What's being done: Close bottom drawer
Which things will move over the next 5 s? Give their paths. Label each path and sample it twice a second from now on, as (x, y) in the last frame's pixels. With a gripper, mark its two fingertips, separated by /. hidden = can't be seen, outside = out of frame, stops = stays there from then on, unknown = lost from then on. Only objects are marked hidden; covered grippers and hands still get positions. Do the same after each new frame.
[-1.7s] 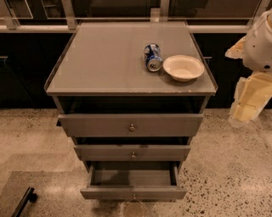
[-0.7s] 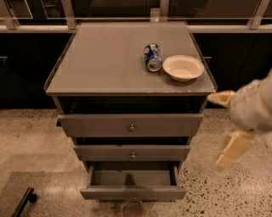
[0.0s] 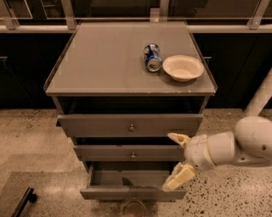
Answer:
robot gripper: (168, 135)/(164, 189) (161, 141)/(153, 181) (155, 150)/(150, 170) (152, 157)/(151, 161) (158, 166)/(157, 169) (168, 180)/(167, 183) (172, 191)/(171, 194) (172, 197)/(171, 200) (171, 197)/(171, 200) (172, 196)/(171, 199) (173, 195)/(172, 198)

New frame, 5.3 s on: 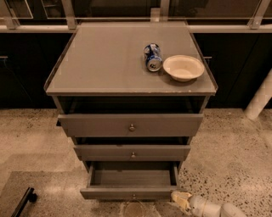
gray drawer with metal knob: (133, 180) (133, 180) (133, 180) (133, 178) (133, 177) (133, 173) (133, 169) (133, 167) stops
robot gripper: (173, 193)/(171, 195) (172, 192)/(171, 194) (172, 192)/(170, 194) (170, 193)/(169, 195) (169, 192)/(168, 194) (169, 184)/(168, 187) (168, 177)/(167, 179) (166, 174)/(165, 177) (166, 171)/(165, 173) (166, 169)/(164, 171) (166, 169)/(164, 171)

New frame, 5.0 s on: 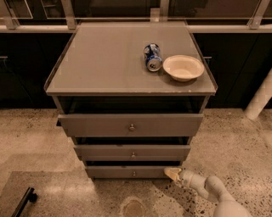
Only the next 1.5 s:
robot gripper: (166, 169)/(164, 171) (171, 175)/(170, 177) (181, 181)/(179, 184) (182, 179)/(177, 186)

